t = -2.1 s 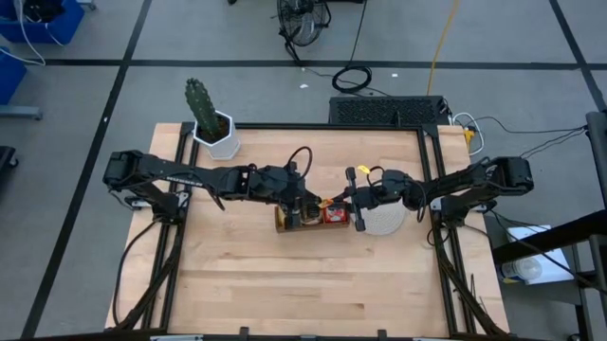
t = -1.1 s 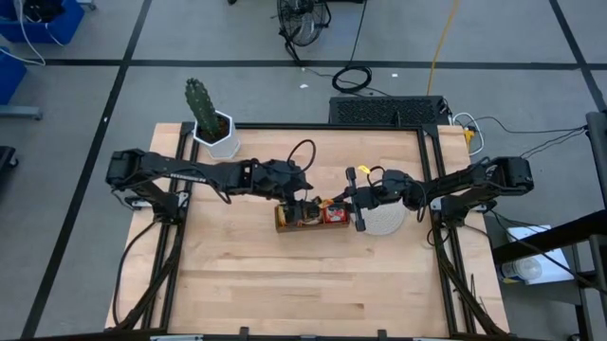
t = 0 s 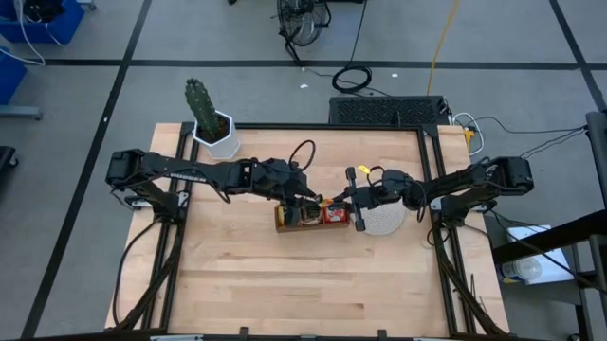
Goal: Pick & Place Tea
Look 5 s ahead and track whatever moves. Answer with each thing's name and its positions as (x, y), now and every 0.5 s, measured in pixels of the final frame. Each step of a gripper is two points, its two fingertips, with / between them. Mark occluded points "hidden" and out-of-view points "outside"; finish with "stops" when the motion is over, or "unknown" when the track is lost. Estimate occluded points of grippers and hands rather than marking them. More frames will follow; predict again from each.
orange and brown tea packet: (323, 205) (320, 207) (316, 210) stops
robot's left gripper: (317, 196)/(317, 203) (307, 190)/(307, 190) (282, 215)/(282, 215) (279, 216)/(279, 216) (282, 217)/(282, 217) (283, 215)/(283, 215) (283, 212)/(284, 219) (268, 184)/(268, 198) (236, 180)/(238, 191) (229, 180)/(230, 192) (228, 177)/(230, 187)
robot's right gripper: (325, 203)/(325, 202) (325, 202)/(325, 198) (325, 200)/(325, 195) (325, 200)/(325, 195) (325, 200)/(325, 195) (325, 200)/(325, 195) (325, 200)/(325, 195) (356, 172)/(358, 167) (379, 176)/(381, 172) (380, 180)/(381, 176) (378, 183)/(379, 179)

